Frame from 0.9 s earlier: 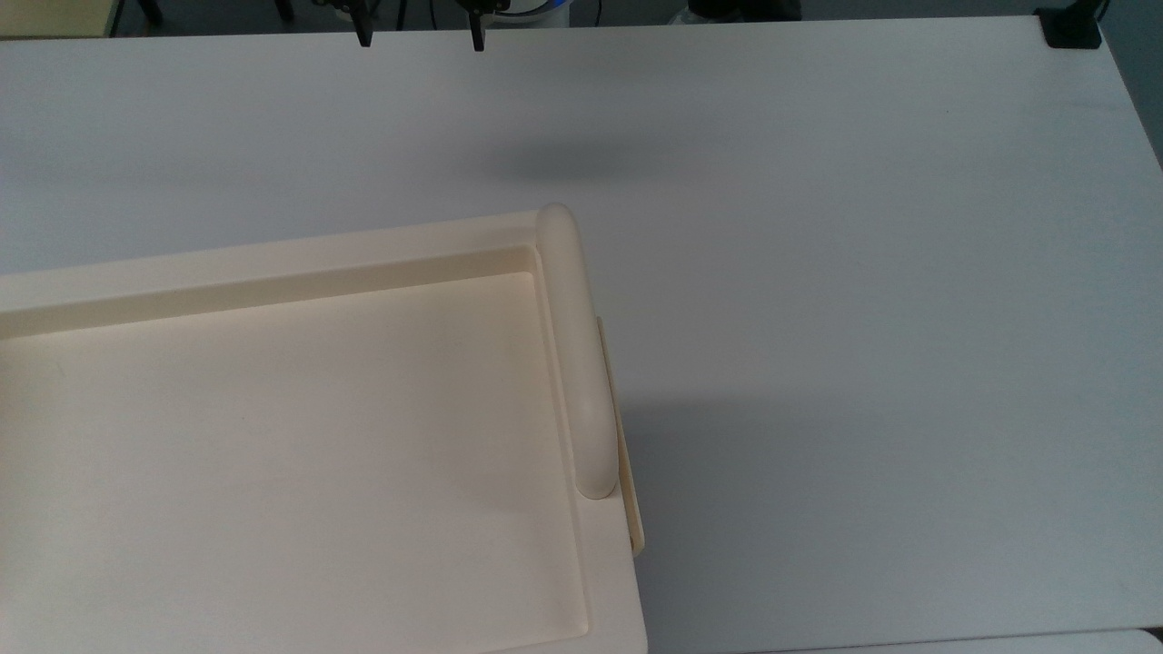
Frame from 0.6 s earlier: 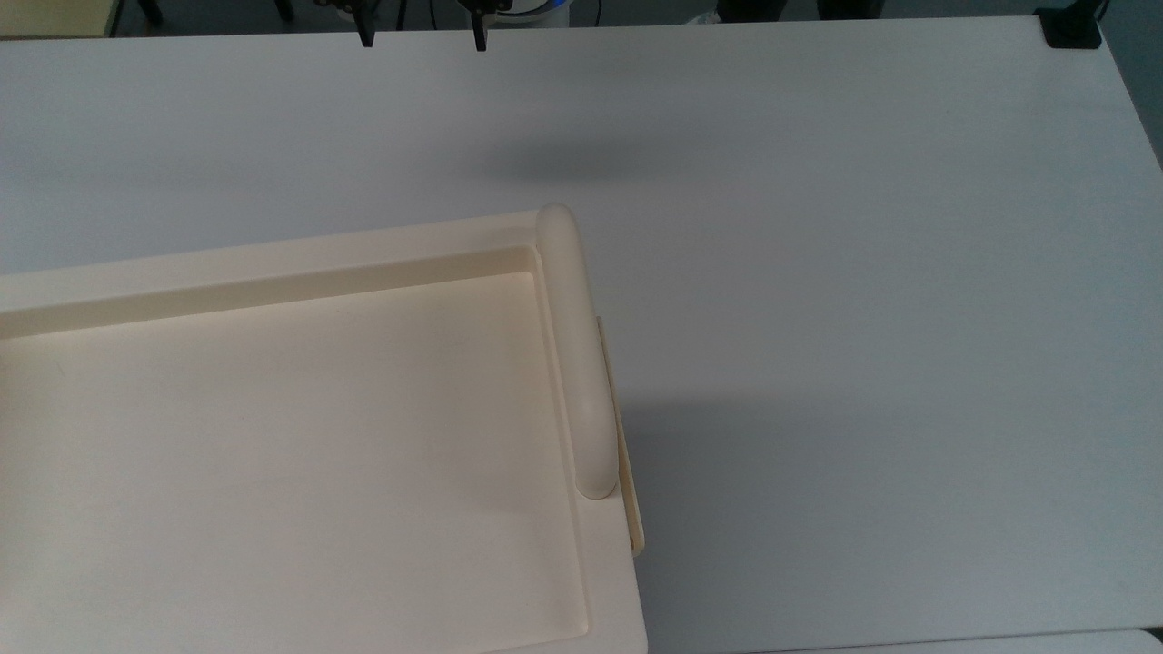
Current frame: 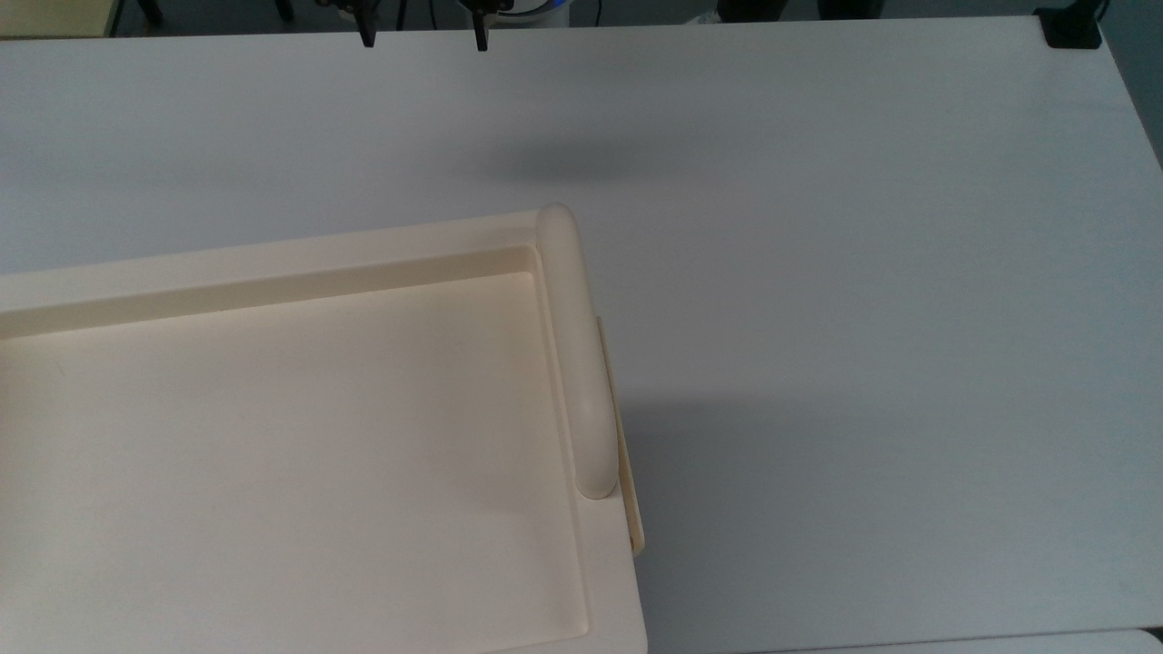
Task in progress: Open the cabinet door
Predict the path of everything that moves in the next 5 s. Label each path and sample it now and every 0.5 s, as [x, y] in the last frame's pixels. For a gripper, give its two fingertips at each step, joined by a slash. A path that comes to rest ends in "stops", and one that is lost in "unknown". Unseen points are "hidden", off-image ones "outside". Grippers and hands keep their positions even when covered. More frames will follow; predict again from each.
gripper: [377, 44]/[479, 48] [377, 44]/[479, 48] [373, 48]/[476, 41] [355, 65]/[464, 58] [407, 119]/[466, 112] [391, 196]/[449, 190] [405, 246]/[465, 241] [448, 280]/[510, 273] [452, 293]/[511, 287] [476, 295]/[496, 292] [475, 294]/[496, 292]

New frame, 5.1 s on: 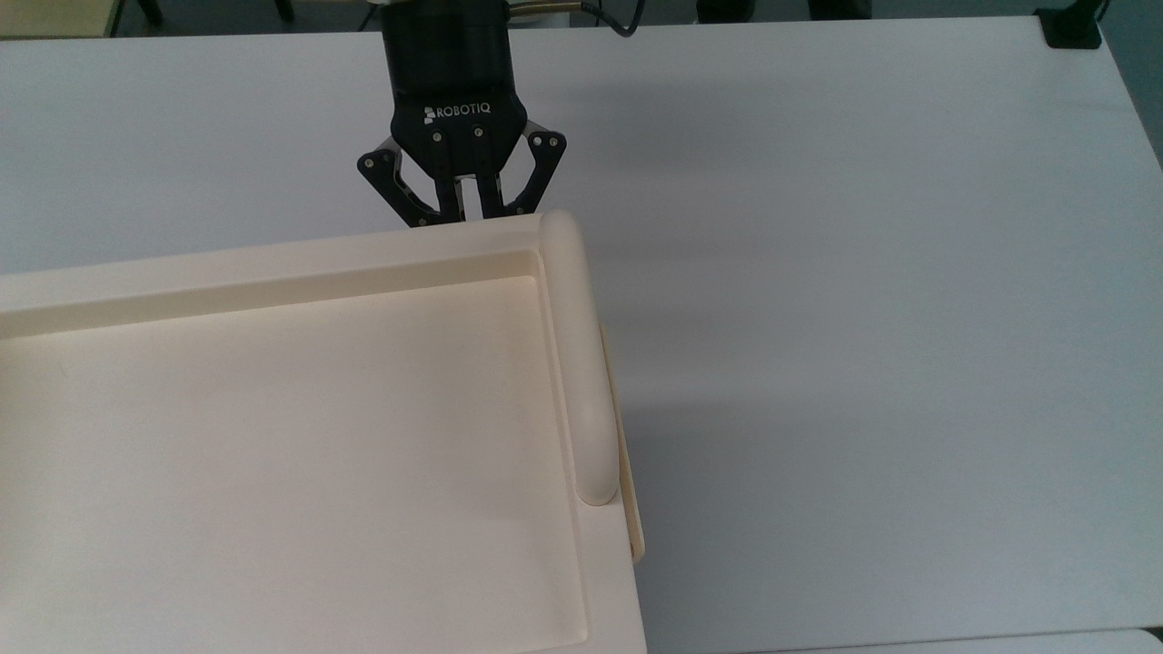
cream cabinet door: hidden hidden [323, 294] [303, 274] [249, 244] [178, 222] [127, 210] [107, 207] stops
cream plastic cabinet: [302, 454] [302, 454] [299, 453] [289, 451] [281, 451] stops
gripper: [475, 293]/[495, 291] [467, 265]/[487, 263] [459, 249]/[479, 247] [414, 209]/[437, 206] [279, 156]/[374, 146] [149, 91]/[252, 91] [66, 55]/[164, 64] outside outside outside [369, 20]/[472, 25]

